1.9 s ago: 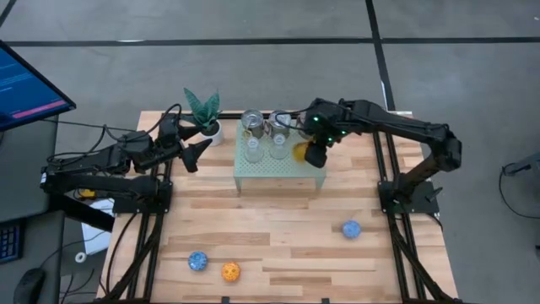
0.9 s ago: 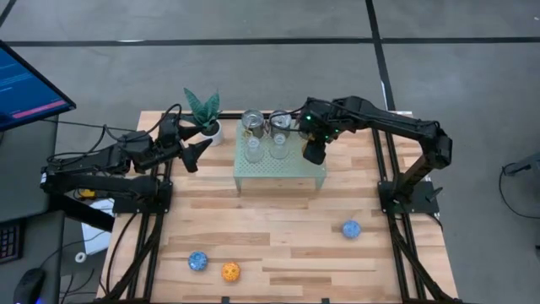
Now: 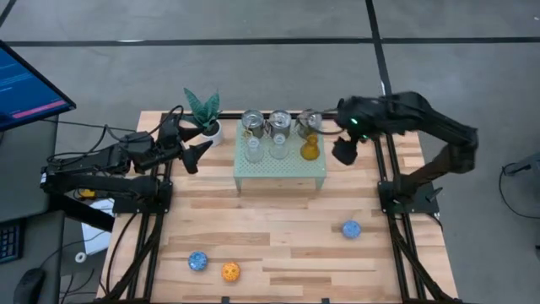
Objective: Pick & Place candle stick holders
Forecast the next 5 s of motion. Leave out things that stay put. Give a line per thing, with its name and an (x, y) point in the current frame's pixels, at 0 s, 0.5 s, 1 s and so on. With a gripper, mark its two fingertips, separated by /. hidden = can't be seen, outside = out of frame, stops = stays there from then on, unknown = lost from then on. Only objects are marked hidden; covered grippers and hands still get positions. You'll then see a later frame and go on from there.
right gripper: (342, 147)/(342, 128) (368, 208)/(358, 191) (364, 217)/(354, 201) (361, 226)/(350, 210) (358, 234)/(346, 218) (356, 237)/(345, 220) (355, 239)/(343, 222) (354, 238)/(343, 222) (352, 238)/(343, 222) (351, 238)/(342, 222) (345, 235)/(336, 219)

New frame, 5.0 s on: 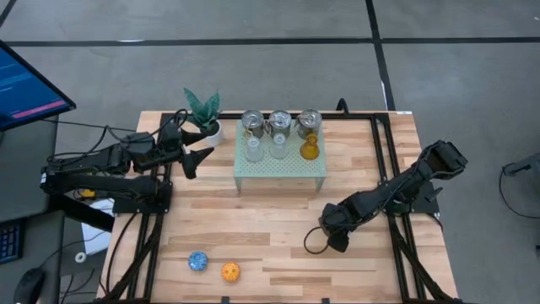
light blue candle tin: hidden (329, 213) (322, 160) (321, 157) (316, 163) (312, 165) stops
left gripper: (208, 133)/(215, 148) (208, 133)/(215, 148) (208, 133)/(215, 148) (208, 133)/(215, 148) (208, 133)/(215, 148) (208, 134)/(215, 148) (209, 136)/(215, 149) (217, 155)/(218, 175) (226, 178)/(221, 207) (235, 202)/(224, 239) (231, 222)/(223, 252)
right gripper: (345, 235)/(336, 219) (332, 221)/(326, 204) (323, 169)/(321, 151) (321, 166)/(321, 148) (315, 172)/(315, 153) (312, 174)/(312, 155) (313, 175)/(313, 152) (316, 182)/(314, 172) (321, 191)/(316, 197) (325, 200)/(317, 222) (324, 207)/(315, 228)

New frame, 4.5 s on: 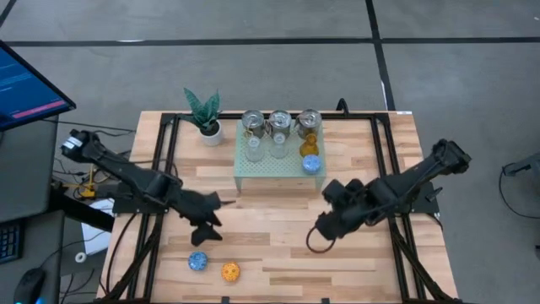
left gripper: (235, 202)/(224, 239) (231, 222)/(223, 252) (227, 243)/(221, 266) (228, 253)/(224, 273) (233, 258)/(228, 277) (239, 262)/(233, 281) (238, 265)/(230, 285) stops
right gripper: (325, 200)/(317, 222) (324, 207)/(315, 228) (323, 213)/(313, 233) stops

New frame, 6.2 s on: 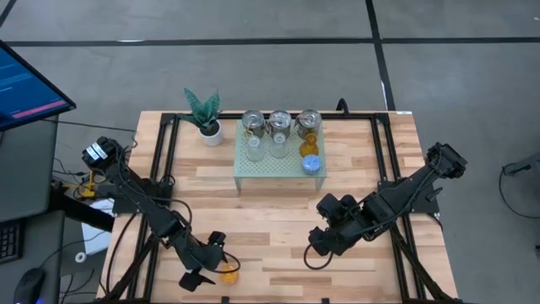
orange candle tin: (229, 274) (229, 274) (229, 274) (228, 274) (228, 275) (228, 275) (234, 262) (241, 246) (256, 201) (268, 177) (275, 169)
left gripper: (229, 263)/(216, 284) (227, 264)/(214, 284) (229, 263)/(217, 285) (237, 263)/(225, 285) (238, 267)/(228, 289) (238, 266)/(229, 288) (244, 253)/(237, 275) (251, 238)/(245, 258) (258, 191)/(263, 211) (267, 168)/(279, 184) (273, 160)/(287, 175)

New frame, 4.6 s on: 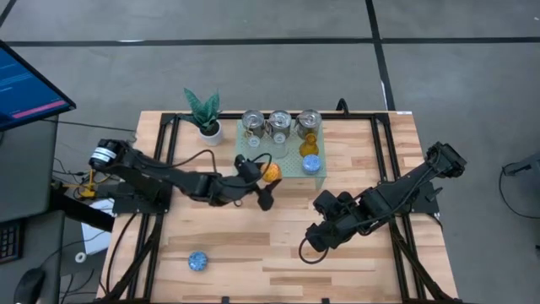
orange candle tin: (271, 172) (276, 168) (278, 167) (279, 167) (279, 166) (279, 164) (279, 164) (280, 164) stops
left gripper: (269, 163)/(282, 179) (274, 159)/(287, 174) (275, 159)/(289, 173) (276, 159)/(290, 172) (276, 157)/(290, 171) (276, 156)/(290, 170) (276, 155)/(290, 170) (276, 154)/(290, 170) (276, 154)/(290, 171) (265, 166)/(277, 184) (238, 195)/(243, 216)

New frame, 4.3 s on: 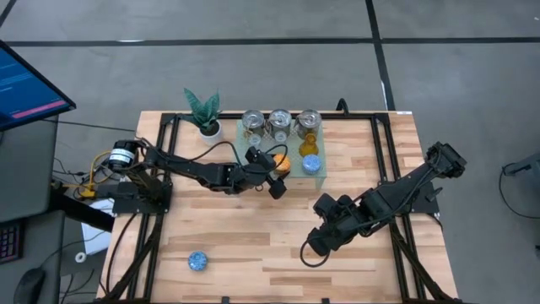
blue patterned candle tin: (197, 261) (197, 261) (197, 261) (197, 261) (197, 261) (197, 261) (203, 251) (212, 235) (222, 200) (232, 176) (244, 170)
left gripper: (276, 154)/(290, 171) (249, 183)/(257, 203) (221, 213)/(223, 234) (194, 242)/(190, 266) (198, 245)/(194, 268) (201, 247)/(199, 271) (207, 239)/(207, 262) (214, 222)/(219, 244) (220, 190)/(230, 209) (229, 167)/(242, 182) (240, 160)/(255, 175)
right gripper: (318, 214)/(309, 234) (318, 213)/(308, 234) (317, 213)/(307, 233) (316, 213)/(306, 233) (316, 212)/(306, 233) (316, 212)/(306, 232) (316, 212)/(305, 232) (316, 212)/(305, 232) (316, 212)/(305, 232) (312, 205)/(301, 225) (311, 203)/(300, 223)

